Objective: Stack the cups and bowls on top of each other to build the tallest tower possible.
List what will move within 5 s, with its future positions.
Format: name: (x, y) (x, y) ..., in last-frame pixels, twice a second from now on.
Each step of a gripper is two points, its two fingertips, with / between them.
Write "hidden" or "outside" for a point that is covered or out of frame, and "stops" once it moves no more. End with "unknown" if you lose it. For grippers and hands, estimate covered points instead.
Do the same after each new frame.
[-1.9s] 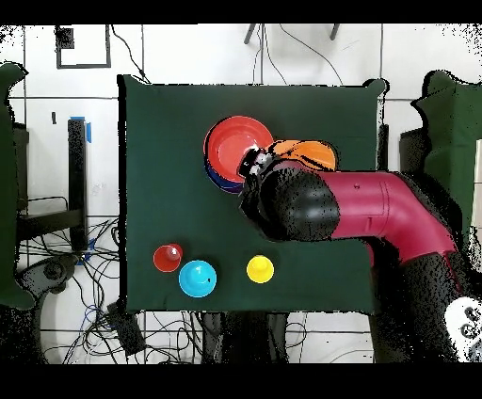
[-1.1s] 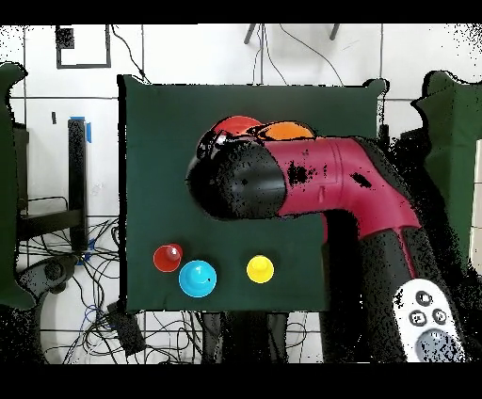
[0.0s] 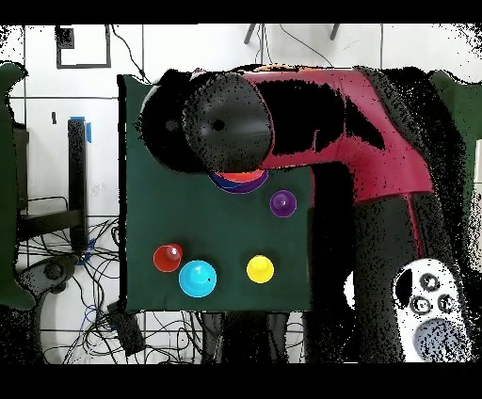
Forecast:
orange bowl: (272, 112) (249, 118) (248, 115) (250, 116) (255, 122) (261, 122) (261, 129) (257, 140) (252, 151) (249, 159) (247, 171)
gripper: (222, 91)/(222, 91) (210, 93)/(210, 93) (211, 88)/(211, 88) (223, 91)/(223, 91) (230, 99)/(230, 99) (231, 99)/(231, 99) (229, 106)/(229, 106) (231, 119)/(231, 119) (231, 130)/(231, 130) (226, 139)/(226, 139) (224, 150)/(224, 150)

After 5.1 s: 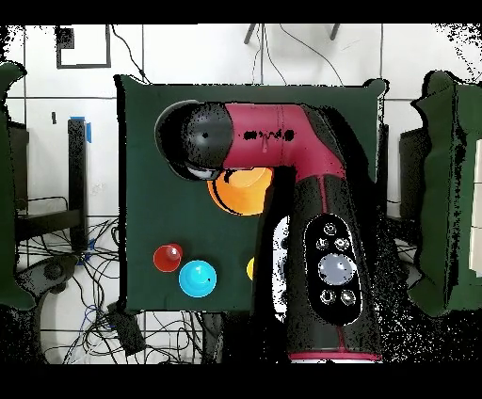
orange bowl: (247, 174) (246, 172) (246, 172) (246, 170) (250, 163) (255, 158) stops
gripper: (223, 150)/(223, 150) (221, 150)/(221, 150) (221, 151)/(221, 151) (221, 151)/(221, 151) (225, 143)/(225, 143) (228, 138)/(228, 138) (221, 132)/(236, 140) (219, 130)/(235, 138) (214, 120)/(230, 129) (213, 99)/(232, 110) (208, 90)/(229, 103)

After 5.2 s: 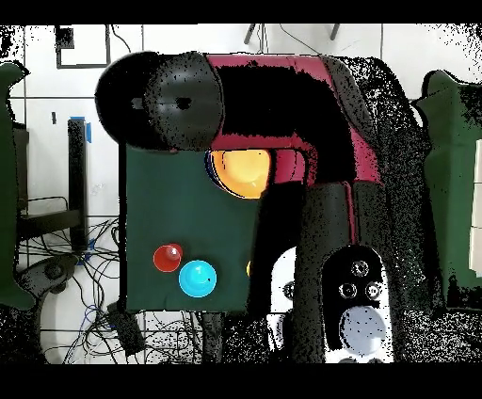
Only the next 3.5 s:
gripper: (198, 99)/(219, 111) (187, 118)/(207, 128) (189, 134)/(207, 143) (192, 154)/(209, 162) (204, 146)/(221, 154) (211, 140)/(227, 148) (211, 149)/(226, 157) (213, 152)/(228, 160)

